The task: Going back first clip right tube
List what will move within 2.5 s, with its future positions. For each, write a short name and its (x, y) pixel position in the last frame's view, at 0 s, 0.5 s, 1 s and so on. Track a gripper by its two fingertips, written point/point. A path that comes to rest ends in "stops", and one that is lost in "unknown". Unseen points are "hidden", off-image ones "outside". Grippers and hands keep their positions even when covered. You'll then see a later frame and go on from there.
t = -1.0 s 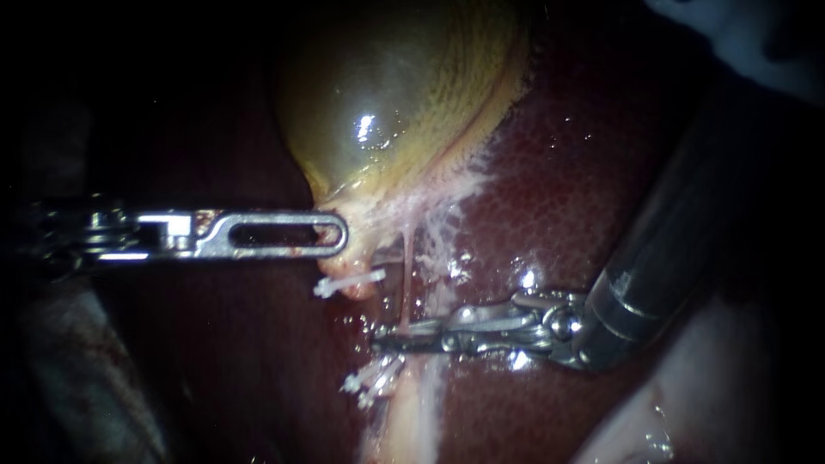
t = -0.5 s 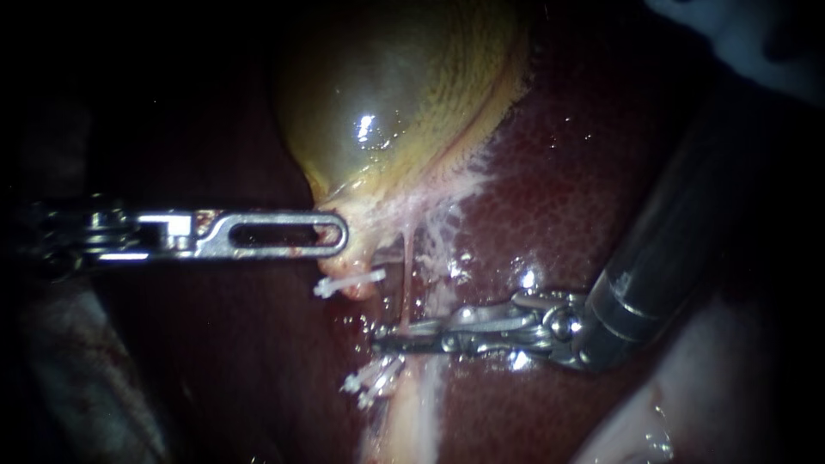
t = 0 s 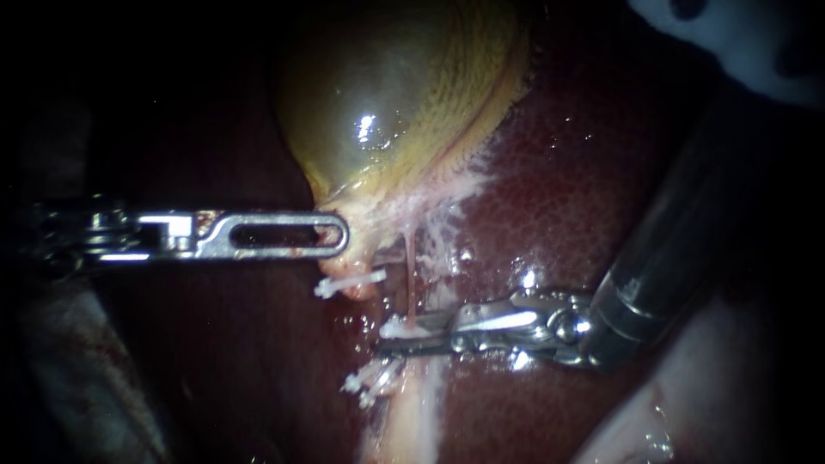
white surgical clip: (349, 284) (351, 284) (352, 283) (353, 282) (356, 282) (380, 284)
left gripper: (348, 232)/(346, 238) (348, 232)/(346, 238) (349, 231)/(347, 238) (350, 231)/(348, 237) (355, 231)/(352, 237) (376, 234)/(374, 240)
right gripper: (385, 325)/(376, 351) (392, 313)/(380, 351) (422, 297)/(411, 344) (452, 282)/(441, 337) (494, 259)/(482, 314) (506, 254)/(494, 311)

